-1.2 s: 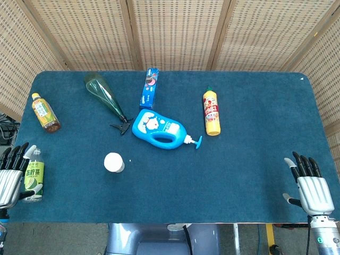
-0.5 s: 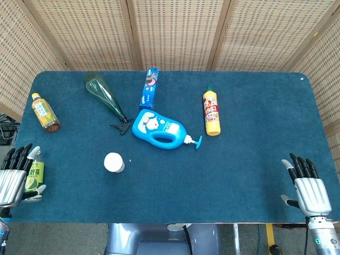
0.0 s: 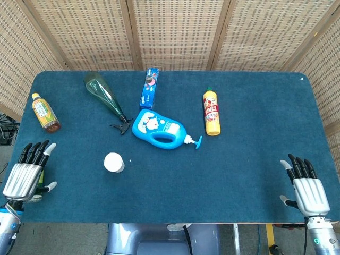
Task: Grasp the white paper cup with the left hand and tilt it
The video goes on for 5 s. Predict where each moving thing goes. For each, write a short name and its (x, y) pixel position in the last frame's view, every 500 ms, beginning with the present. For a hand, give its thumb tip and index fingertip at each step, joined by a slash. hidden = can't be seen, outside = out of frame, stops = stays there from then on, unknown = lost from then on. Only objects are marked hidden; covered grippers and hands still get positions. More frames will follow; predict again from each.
white paper cup: (114, 163) (114, 163) (114, 163) (115, 163) (120, 162) (122, 160) (116, 164) (112, 164) (112, 164) (113, 164) (117, 162)
left robot hand: (56, 183)/(55, 143) (83, 177)/(92, 140) (104, 179)/(113, 150) (111, 174)/(119, 148) (117, 169)/(122, 151) (119, 168)/(122, 151) (112, 173)/(114, 151) (110, 177)/(113, 145) (119, 177)/(123, 150) (121, 175)/(126, 155) (125, 170)/(129, 154)

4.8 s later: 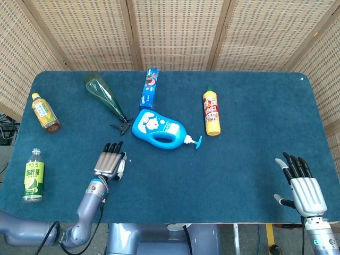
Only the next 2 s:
white paper cup: (113, 165) (121, 158) (120, 159) (123, 166) (118, 168)
left robot hand: (122, 174)/(126, 158) (129, 166)/(130, 149) (126, 166)/(127, 149) (126, 173)/(128, 156) (118, 177)/(121, 159)

